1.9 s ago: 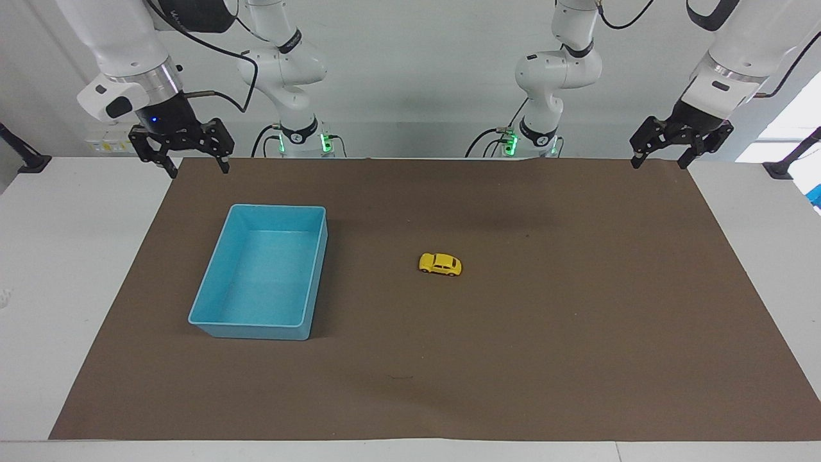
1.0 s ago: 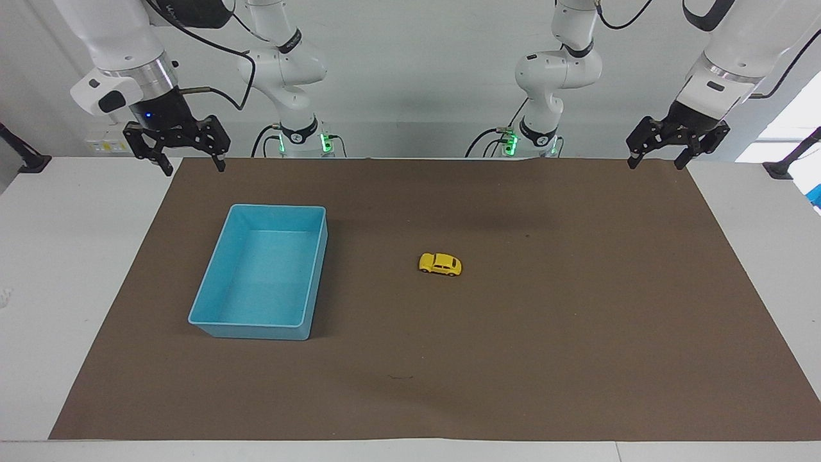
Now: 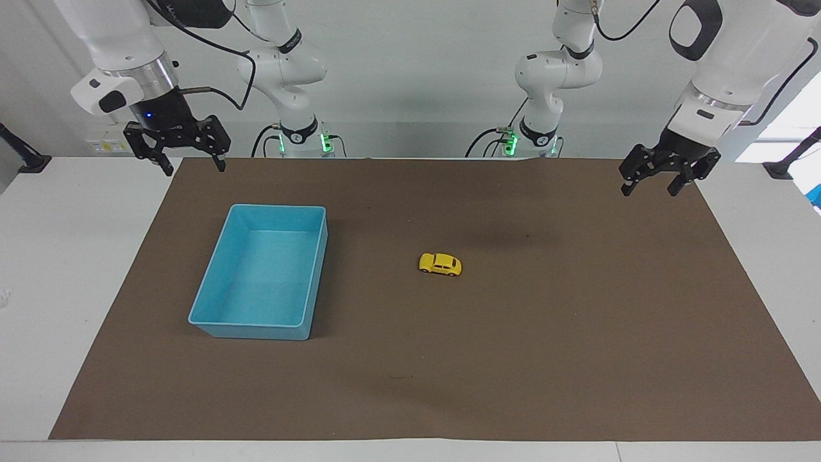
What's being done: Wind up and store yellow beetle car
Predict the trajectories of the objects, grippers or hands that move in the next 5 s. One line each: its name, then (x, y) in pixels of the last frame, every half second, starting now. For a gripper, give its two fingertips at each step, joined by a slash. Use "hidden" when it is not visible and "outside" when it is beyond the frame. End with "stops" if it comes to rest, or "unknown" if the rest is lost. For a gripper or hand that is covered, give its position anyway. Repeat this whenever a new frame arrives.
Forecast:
yellow beetle toy car: (440, 264) (440, 264) (440, 264) (440, 264) (440, 264) (440, 264) (440, 264) (441, 264) (445, 265) (463, 270) (482, 272)
robot's left gripper: (612, 214)/(651, 208) (580, 231)/(602, 210) (536, 242)/(532, 211) (474, 256)/(469, 225) (449, 268)/(447, 238) (438, 273)/(438, 244) (441, 276)/(441, 248) (442, 272)/(442, 258) (448, 274)/(446, 260) (466, 278)/(463, 264) (486, 280)/(482, 266)

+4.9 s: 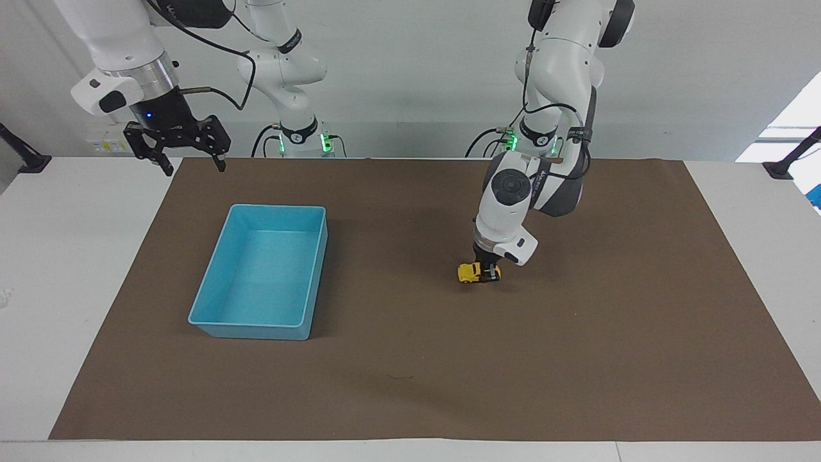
yellow beetle toy car: (480, 272) (493, 273) (491, 273) (418, 276) (344, 280) stops
robot's left gripper: (483, 280)/(479, 265) (497, 281)/(493, 267) (506, 280)/(500, 257) (514, 272)/(505, 241) (514, 273)/(507, 241) (526, 278)/(521, 245) (557, 278)/(560, 246) (603, 267)/(621, 243) (618, 239)/(654, 230) (628, 202)/(671, 202) (640, 169)/(686, 169)
robot's right gripper: (172, 172)/(220, 169) (172, 172)/(220, 169) (172, 172)/(220, 169) (172, 172)/(220, 169) (172, 172)/(220, 169) (172, 172)/(220, 169) (172, 172)/(220, 169) (166, 172)/(214, 169) (183, 175)/(233, 167) (216, 178)/(263, 161) (247, 178)/(286, 154)

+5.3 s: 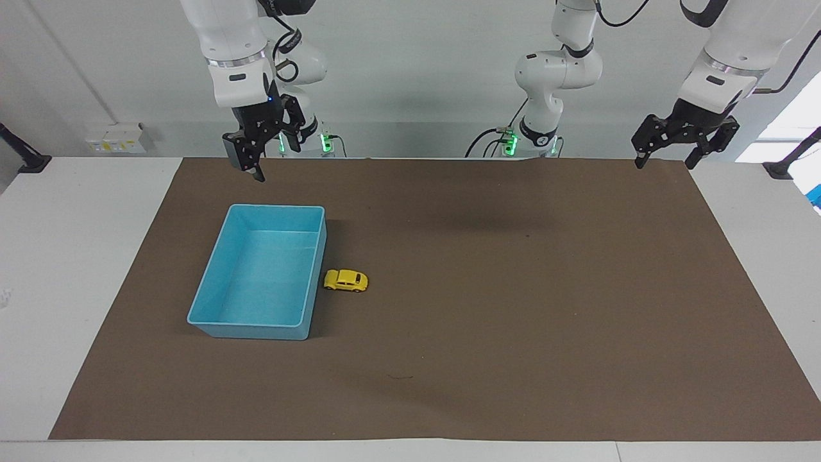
robot's right gripper: (261, 178)/(294, 151) (285, 194)/(305, 163) (320, 220)/(330, 186) (331, 242)/(335, 208) (336, 256)/(338, 222) (339, 268)/(341, 235) (342, 279)/(344, 248) (347, 292)/(348, 262) (348, 293)/(349, 263) (352, 287)/(352, 271) (357, 286)/(357, 270)

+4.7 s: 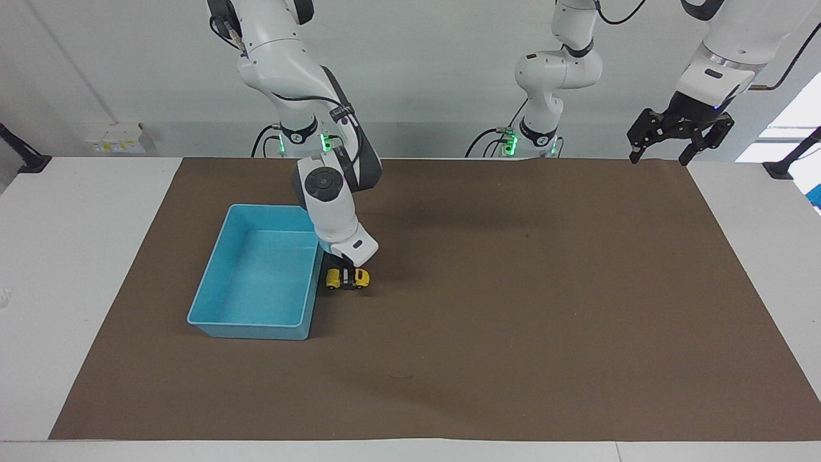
yellow beetle toy car: (348, 278) (353, 276) (350, 269) (328, 261) (292, 260) (272, 258) (264, 256) (266, 257) (271, 263) (275, 267) (275, 269)
robot's right gripper: (353, 287)/(353, 271) (361, 285)/(360, 269) (357, 279)/(358, 263) (337, 268)/(339, 251) (293, 271)/(296, 253) (275, 268)/(277, 250) (268, 264)/(271, 247) (271, 267)/(274, 251) (275, 272)/(278, 256) (279, 277)/(281, 261) (275, 282)/(281, 253)

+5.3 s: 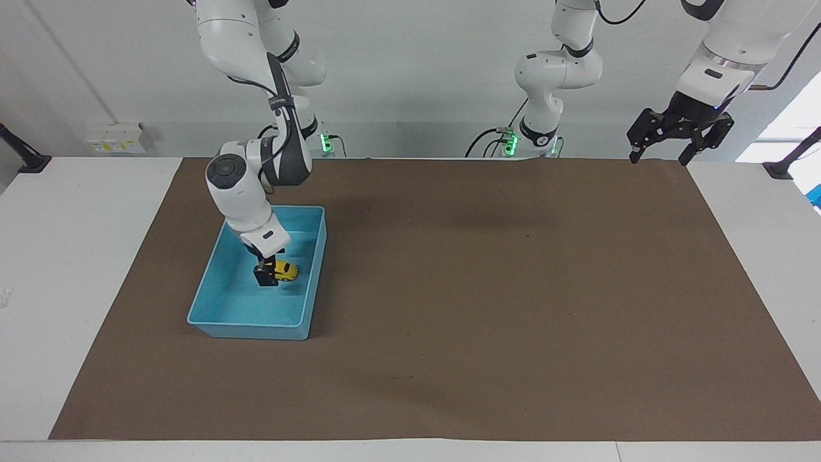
robot's right gripper: (273, 284)/(279, 254) (265, 285)/(273, 254) (257, 285)/(266, 253) (242, 272)/(253, 240) (207, 238)/(226, 208) (221, 236)/(243, 206) (213, 227)/(240, 199) (198, 201)/(242, 178) (197, 170)/(246, 167) stops

